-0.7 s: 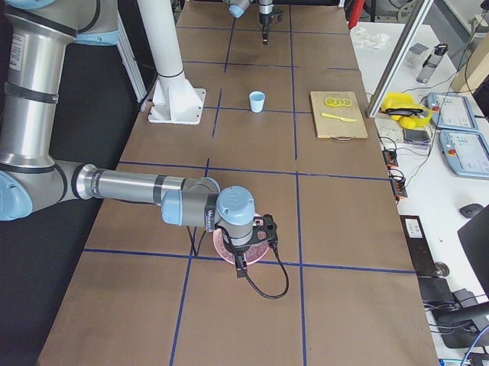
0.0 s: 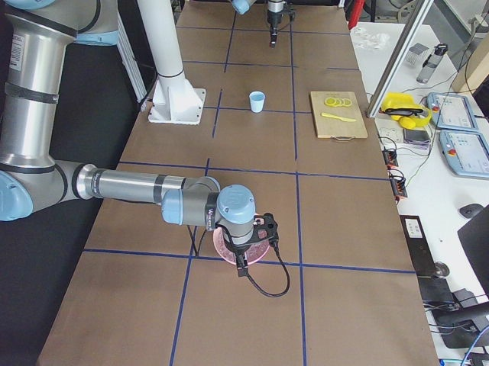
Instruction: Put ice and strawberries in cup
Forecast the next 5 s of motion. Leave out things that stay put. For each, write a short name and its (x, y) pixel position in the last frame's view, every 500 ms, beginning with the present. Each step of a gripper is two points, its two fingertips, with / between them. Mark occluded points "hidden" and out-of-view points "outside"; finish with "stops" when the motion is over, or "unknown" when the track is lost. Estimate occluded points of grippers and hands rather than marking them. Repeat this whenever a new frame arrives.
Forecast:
small red strawberry: (273, 46) (269, 61) (265, 76) (261, 92) hidden hidden hidden hidden hidden hidden hidden
right gripper: (273, 47)/(273, 44) (269, 63)/(269, 60) (265, 78)/(265, 75) (261, 93)/(261, 90) (260, 90)/(260, 86) (259, 85)/(259, 80) (264, 53)/(265, 49) (269, 24)/(270, 20) outside outside outside

